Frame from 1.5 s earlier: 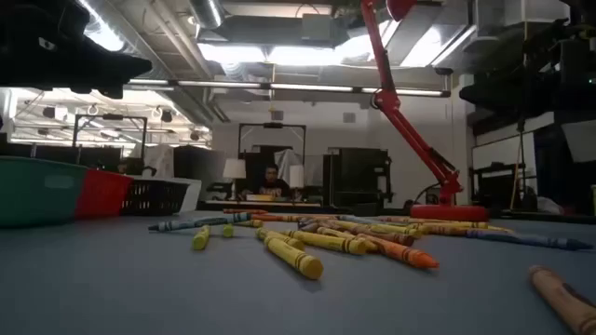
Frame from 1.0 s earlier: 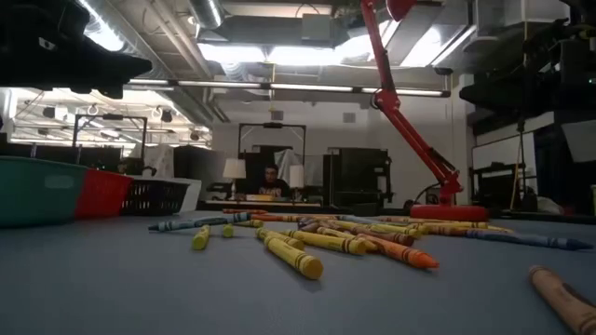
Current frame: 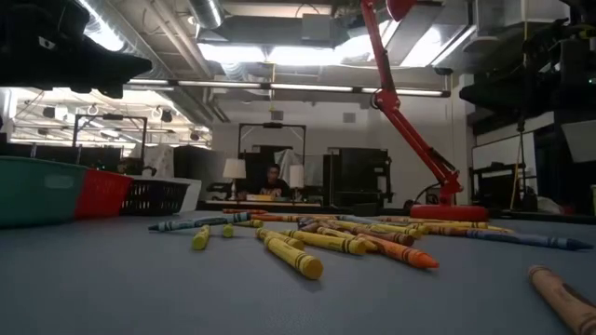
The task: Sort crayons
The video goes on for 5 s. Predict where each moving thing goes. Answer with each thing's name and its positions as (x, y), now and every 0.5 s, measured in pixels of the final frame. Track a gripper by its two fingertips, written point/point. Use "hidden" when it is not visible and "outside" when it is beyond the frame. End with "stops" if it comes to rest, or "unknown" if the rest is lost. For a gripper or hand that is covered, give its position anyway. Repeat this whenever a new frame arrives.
red-orange crayon: (397, 219) (397, 219) (397, 219) (397, 219) (397, 219) (397, 219) (397, 219) (395, 219) (393, 219) (369, 184) (339, 140)
robot's left gripper: (150, 64)/(150, 64) (150, 62)/(150, 62) (153, 50)/(153, 50) (154, 50)/(154, 50) (154, 50)/(154, 50) (154, 51)/(154, 51) (154, 51)/(154, 51) (154, 51)/(154, 51) (152, 48)/(152, 48) (159, 43)/(159, 43) (181, 61)/(179, 55)
robot's right gripper: (461, 94)/(459, 97) (461, 73)/(457, 82) (439, 69)/(439, 81) (383, 136)/(390, 136) (366, 191)/(373, 190) (378, 218)/(384, 217) (388, 224)/(393, 223) (390, 225)/(392, 224) (390, 224)/(390, 224) (365, 202)/(366, 202) (305, 127)/(305, 127)

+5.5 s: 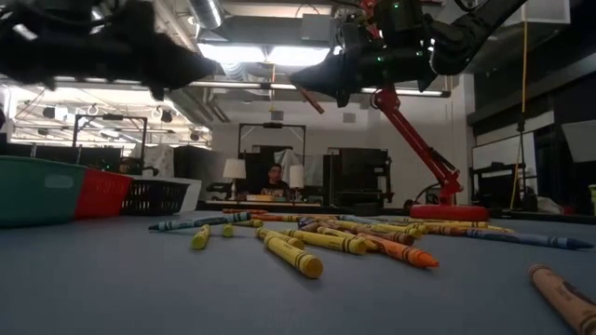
red-orange crayon: (308, 97) (304, 83) (303, 71) (302, 68) (302, 66) (301, 65) (300, 64) (293, 72) (275, 92) (191, 152) (170, 151)
robot's left gripper: (219, 69)/(220, 64) (278, 78)/(282, 74) (300, 62)/(305, 57) (301, 66)/(306, 61) (301, 66)/(306, 61) (304, 60)/(308, 55) (304, 60)/(307, 57) (305, 61)/(305, 61) (276, 91)/(276, 90) (191, 144)/(191, 145) (173, 150)/(174, 151)
robot's right gripper: (291, 81)/(291, 82) (290, 64)/(290, 65) (290, 51)/(290, 52) (290, 47)/(290, 48) (290, 46)/(290, 48) (290, 46)/(290, 47) (290, 46)/(290, 48) (290, 48)/(290, 50) (297, 101)/(300, 108) (332, 162)/(335, 167) (334, 163)/(336, 168)

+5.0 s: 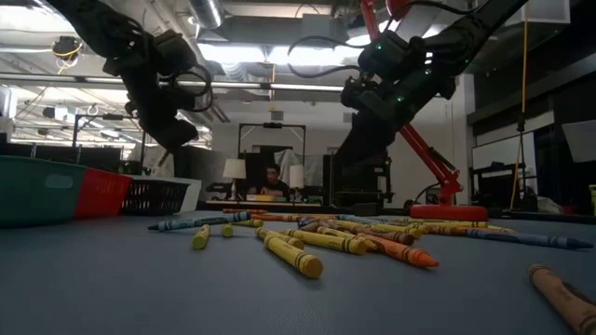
red crayon: (245, 211) (245, 211) (245, 211) (245, 211) (245, 211) (245, 211) (240, 201) (233, 183) (214, 170) (185, 158) (173, 147)
robot's left gripper: (173, 150)/(174, 151) (185, 151)/(189, 153) (250, 124)/(253, 123) (273, 171)/(275, 170) (255, 209)/(256, 209) (248, 215)/(249, 216) (249, 214)/(249, 214) (249, 187)/(249, 187) (208, 171)/(208, 171) (187, 158)/(187, 158) (163, 158)/(163, 158)
robot's right gripper: (334, 163)/(336, 168) (340, 170)/(342, 175) (341, 170)/(343, 175) (341, 171)/(344, 176) (343, 172)/(346, 178) (345, 172)/(347, 178) (378, 191)/(379, 197) (398, 184)/(397, 189) (412, 192)/(409, 193) (412, 192)/(409, 193) (426, 194)/(422, 195)

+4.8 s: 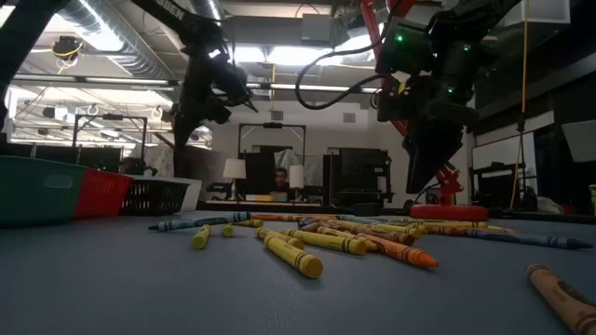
yellow crayon: (444, 222) (444, 222) (444, 222) (444, 222) (444, 222) (444, 222) (439, 222) (404, 194) (361, 158) (327, 129) (327, 129)
robot's left gripper: (176, 151)/(176, 151) (153, 170)/(153, 171) (169, 179)/(170, 180) (170, 180)/(172, 180) (182, 180)/(184, 181) (194, 170)/(195, 170) (235, 163)/(236, 161) (267, 154)/(266, 153) (292, 142)/(291, 141) (311, 130)/(310, 129) (319, 124)/(317, 123)
robot's right gripper: (415, 193)/(412, 194) (442, 201)/(438, 197) (444, 219)/(440, 213) (450, 230)/(445, 224) (452, 231)/(447, 225) (448, 229)/(448, 228) (440, 227)/(439, 226) (371, 182)/(371, 182) (325, 132)/(325, 133) stops

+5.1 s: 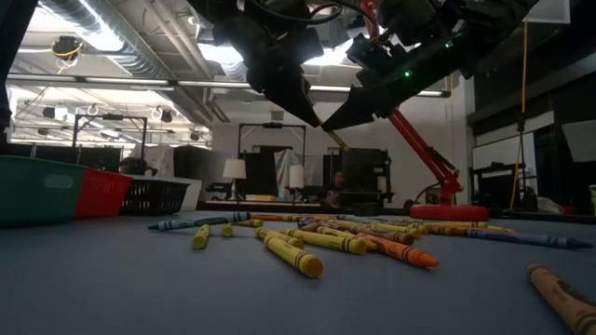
yellow crayon: (327, 129) (328, 129) (317, 130) (256, 125) (187, 134) hidden hidden hidden hidden hidden hidden
robot's left gripper: (319, 124)/(317, 123) (318, 125)/(318, 125) (315, 127)/(315, 127) (259, 119)/(259, 119) (172, 116)/(172, 116) (124, 152)/(124, 153) (121, 167)/(119, 169) (140, 171)/(139, 174) (169, 159)/(169, 161) (229, 148)/(231, 149) (262, 126)/(264, 124)
robot's right gripper: (324, 130)/(324, 130) (324, 131)/(324, 131) (323, 130)/(324, 131) (343, 158)/(344, 157) (356, 170)/(356, 168) (359, 172)/(358, 170) (394, 196)/(392, 193) (422, 214)/(418, 211) (416, 213)/(413, 209) (416, 233)/(413, 228) (414, 231)/(414, 231)

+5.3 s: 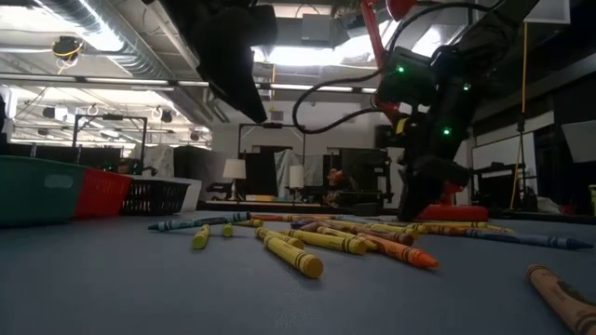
yellow crayon: (407, 224) (353, 181) (314, 133) (312, 126) (310, 119) (308, 114) (309, 114) (310, 114) (277, 114) (159, 116) (77, 117)
purple crayon: (303, 223) (271, 222) stops
robot's left gripper: (261, 122)/(262, 120) (260, 120)/(261, 117) (276, 109)/(278, 105) (284, 103)/(286, 100) (290, 98)/(292, 94) (290, 97)/(291, 95) (290, 97)/(290, 96) (290, 96)/(290, 96) (266, 99)/(266, 99) (132, 92)/(132, 92) (65, 91)/(66, 91)
robot's right gripper: (399, 224)/(399, 223) (339, 176)/(339, 176) (303, 126)/(302, 126) (296, 103)/(296, 104) (294, 99)/(294, 100) (296, 103)/(296, 104) (296, 104)/(296, 104) (297, 103)/(296, 105) (306, 130)/(304, 135) (330, 163)/(328, 165) (330, 164)/(328, 165)

